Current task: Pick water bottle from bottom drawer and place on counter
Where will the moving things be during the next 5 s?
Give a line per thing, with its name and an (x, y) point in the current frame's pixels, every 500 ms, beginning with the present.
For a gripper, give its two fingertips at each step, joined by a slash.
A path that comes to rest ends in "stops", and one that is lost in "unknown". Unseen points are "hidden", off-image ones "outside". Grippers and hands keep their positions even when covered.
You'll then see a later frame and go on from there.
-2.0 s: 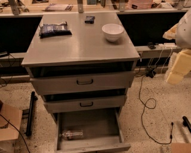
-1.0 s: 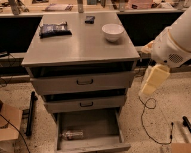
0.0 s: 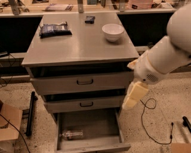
robot gripper: (125, 108)/(128, 66) (108, 122)/(111, 83) (98, 130)/(101, 92) (93, 134)/(96, 99) (88, 139)/(89, 107) (84, 142)/(83, 113) (84, 143)/(82, 116) (82, 144)/(79, 120) (79, 143)/(78, 120) (77, 144)/(77, 122) (76, 145)/(77, 125)

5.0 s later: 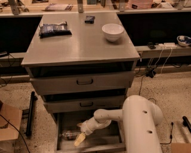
clear plastic water bottle: (72, 135) (72, 135) (72, 135) (72, 135) (72, 135) (71, 135) (70, 134) (71, 131) (71, 128) (71, 120) (69, 105)
robot gripper: (76, 145)/(77, 125) (75, 144)/(78, 124) (75, 142)/(78, 123) (75, 142)/(78, 124) (74, 141)/(76, 128) (73, 140)/(74, 131) (73, 139)/(73, 131) (75, 137)/(75, 127) (76, 135)/(77, 124) (77, 127)/(77, 115) (76, 111)/(76, 99)

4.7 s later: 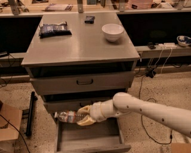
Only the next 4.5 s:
clear plastic water bottle: (71, 117) (68, 99) (66, 89) (69, 83) (70, 71) (70, 56) (70, 46) (71, 40) (74, 41) (74, 42)
robot gripper: (78, 124)/(78, 112) (75, 105)/(75, 93) (74, 95)/(73, 82) (77, 90)/(76, 76) (79, 77)/(77, 63) (80, 61)/(77, 46) (80, 50)/(76, 35) (81, 45)/(77, 30) (82, 45)/(79, 32) (82, 46)/(79, 33)

